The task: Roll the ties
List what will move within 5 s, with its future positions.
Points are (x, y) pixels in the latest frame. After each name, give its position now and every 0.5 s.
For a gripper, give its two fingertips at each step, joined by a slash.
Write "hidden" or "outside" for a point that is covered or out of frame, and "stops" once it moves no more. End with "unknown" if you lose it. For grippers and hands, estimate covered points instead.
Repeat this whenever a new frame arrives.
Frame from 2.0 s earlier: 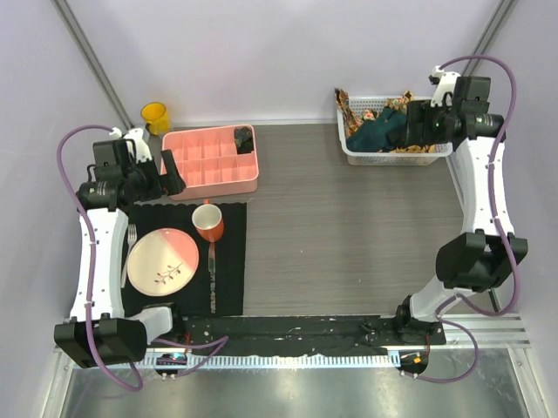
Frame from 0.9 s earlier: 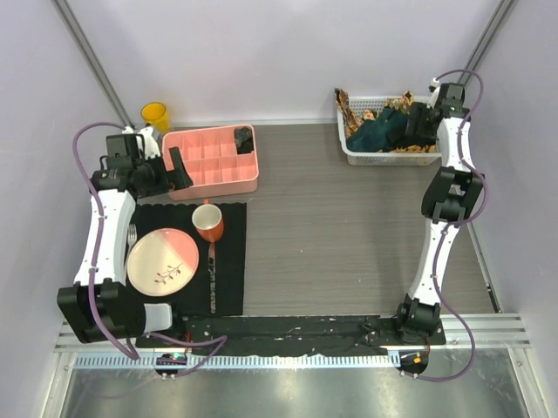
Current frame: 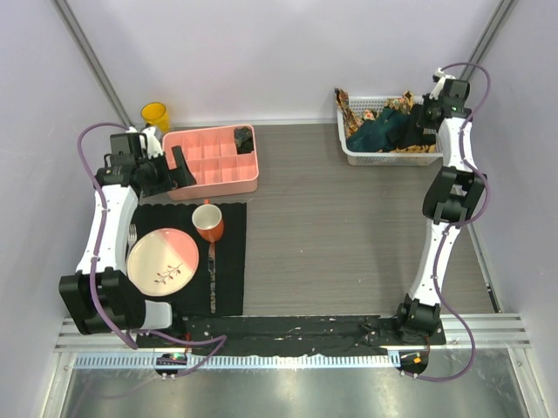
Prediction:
black tie: (412, 132) (412, 132) (412, 131) (421, 115) (426, 101) (401, 128) (391, 131) (389, 132) (388, 132) (404, 110) (415, 75)
robot's right gripper: (418, 122)/(418, 122) (410, 119)/(429, 122) (411, 135)/(418, 136) (426, 119)/(426, 120) (447, 79)/(448, 79) (402, 123)/(408, 123) (390, 118)/(397, 118) (383, 129)/(397, 129) (383, 131)/(383, 131) (398, 103)/(398, 103) (416, 53)/(416, 53)

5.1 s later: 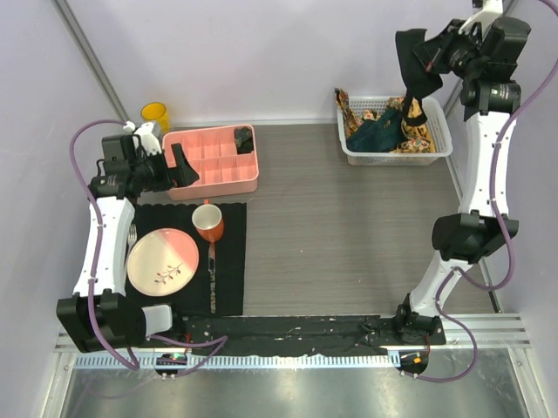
black tie: (416, 71) (366, 117) (362, 169) (359, 215) (359, 215) (355, 212) (350, 210) (348, 209) (356, 207) (368, 207) (356, 223)
robot's left gripper: (169, 179)/(197, 175) (177, 173)/(203, 174) (223, 191)/(241, 211) (308, 226)/(314, 251) (319, 235)/(328, 260) (321, 243)/(321, 245) (299, 240)/(300, 241) (299, 240)/(300, 242) (285, 240)/(286, 241) (283, 235)/(284, 237) (261, 216)/(274, 234)
robot's right gripper: (414, 48)/(414, 48) (374, 93)/(374, 93) (407, 187)/(419, 191) (374, 218)/(389, 217) (360, 234)/(373, 236) (374, 215)/(374, 215) (340, 200)/(358, 199) (344, 197)/(344, 197) (373, 190)/(373, 190) (389, 197)/(389, 197) (388, 234)/(388, 234)

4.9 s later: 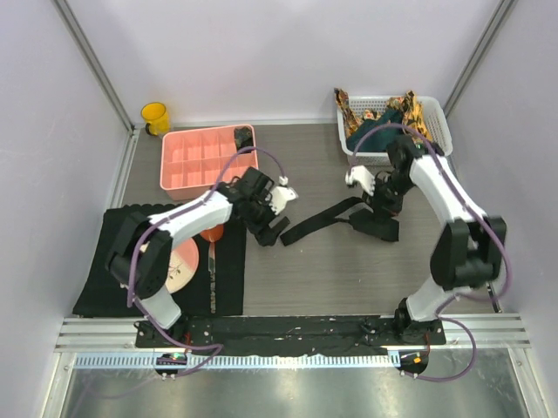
black tie: (353, 220) (366, 232) (366, 230) (355, 232) (347, 233) (353, 231) (369, 224) (379, 221) (377, 222) stops
robot's left gripper: (262, 224)/(275, 243) (289, 207)/(302, 222) (300, 223)/(304, 228) (271, 218)/(284, 231) (272, 210)/(289, 222) (264, 214)/(280, 226) (275, 228)/(284, 249) (283, 228)/(291, 248) (280, 230)/(287, 247) (273, 232)/(280, 246) (270, 240)/(272, 245)
robot's right gripper: (379, 220)/(379, 220) (390, 237)/(390, 237) (384, 228)/(384, 228) (380, 215)/(382, 206) (364, 258)/(367, 248) (365, 249)/(365, 249) (419, 183)/(419, 183) (452, 196)/(461, 194) (396, 205)/(407, 196) (372, 227)/(380, 221) (382, 223)/(382, 223)

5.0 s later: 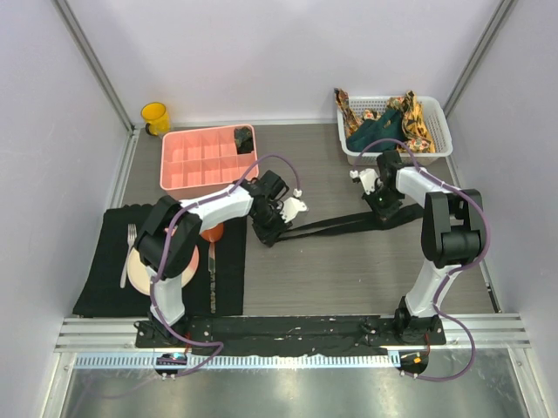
black tie: (373, 222) (375, 213) (370, 220) (370, 221) (368, 223) (367, 223) (367, 224) (366, 226) (365, 228) stops
robot's left gripper: (270, 240)/(272, 245) (270, 241)/(270, 241) (268, 241)/(268, 242) (263, 242)/(263, 243) (260, 231)/(264, 244) (261, 229)/(267, 243) (268, 236)/(268, 237) (261, 238)/(261, 239) (262, 223)/(265, 249) (299, 224)/(307, 250) (307, 238)/(310, 248)
robot's right gripper: (382, 223)/(382, 223) (393, 205)/(393, 205) (396, 210)/(397, 210) (407, 206)/(407, 206) (423, 210)/(423, 210) (430, 212)/(430, 212) (429, 212)/(429, 212) (435, 211)/(435, 211) (431, 213)/(436, 213) (427, 202)/(435, 201) (419, 204)/(425, 203)

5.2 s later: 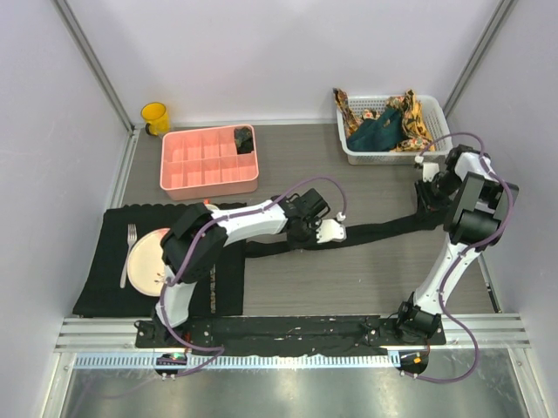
robot's left gripper: (300, 244)/(300, 247) (292, 225)/(294, 252) (332, 223)/(335, 250) (341, 240)/(342, 245) (331, 228)/(334, 255) (299, 181)/(317, 210) (278, 182)/(299, 201) (277, 178)/(298, 196) (269, 185)/(285, 208) (278, 214)/(285, 239) (327, 216)/(333, 243)
robot's right gripper: (417, 219)/(422, 219) (418, 218)/(425, 217) (414, 206)/(424, 204) (417, 208)/(424, 206) (421, 227)/(427, 224) (427, 239)/(431, 239) (431, 253)/(431, 253) (433, 231)/(433, 231) (415, 214)/(419, 214) (399, 227)/(403, 226) (405, 228)/(409, 228)

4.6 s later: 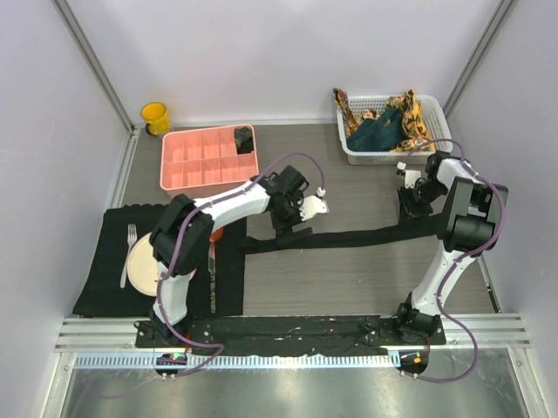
black tie: (360, 238) (362, 239) (365, 240) (372, 239) (374, 239) stops
robot's left gripper: (285, 219)/(291, 245) (335, 217)/(341, 245) (357, 231)/(360, 245) (345, 223)/(346, 246) (342, 234)/(342, 247) (314, 231)/(311, 251) (283, 231)/(281, 246) (277, 182)/(284, 211) (264, 179)/(275, 209) (260, 225)/(261, 250) (266, 223)/(267, 242)
robot's right gripper: (401, 227)/(404, 227) (406, 228)/(410, 228) (415, 232)/(418, 232) (422, 232)/(425, 232) (424, 232)/(427, 233) (433, 233)/(436, 234) (433, 233)/(437, 233) (436, 181)/(462, 177) (345, 160)/(363, 149) (305, 228)/(305, 228) (299, 234)/(299, 234)

